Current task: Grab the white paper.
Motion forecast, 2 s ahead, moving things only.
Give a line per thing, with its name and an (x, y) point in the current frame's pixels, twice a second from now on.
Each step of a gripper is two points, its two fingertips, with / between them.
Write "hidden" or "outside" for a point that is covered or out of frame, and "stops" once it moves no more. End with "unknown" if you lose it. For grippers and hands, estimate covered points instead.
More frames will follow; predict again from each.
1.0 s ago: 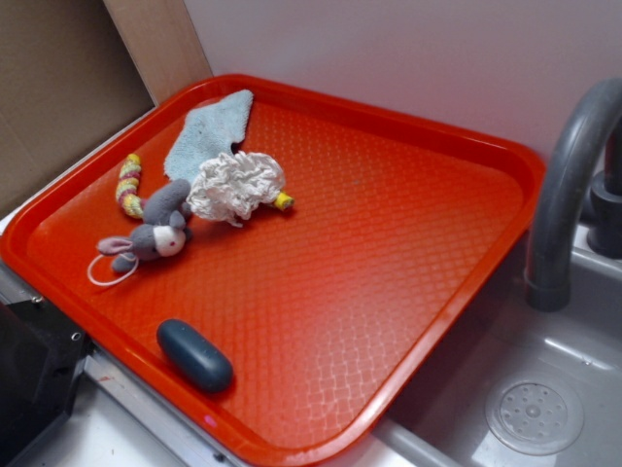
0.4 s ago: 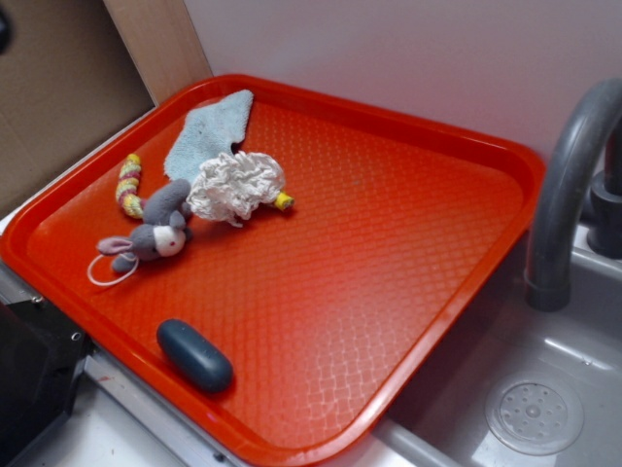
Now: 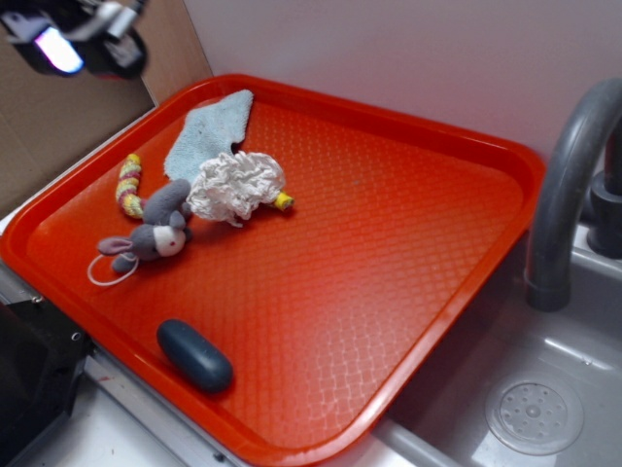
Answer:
crumpled white paper: (236, 188) (236, 188) (232, 177) (227, 164) (223, 150)
robot's right gripper: (80, 58)/(131, 58) (165, 123)/(217, 131) (205, 171)/(252, 188) (224, 194)/(267, 216) (219, 177)/(247, 192)

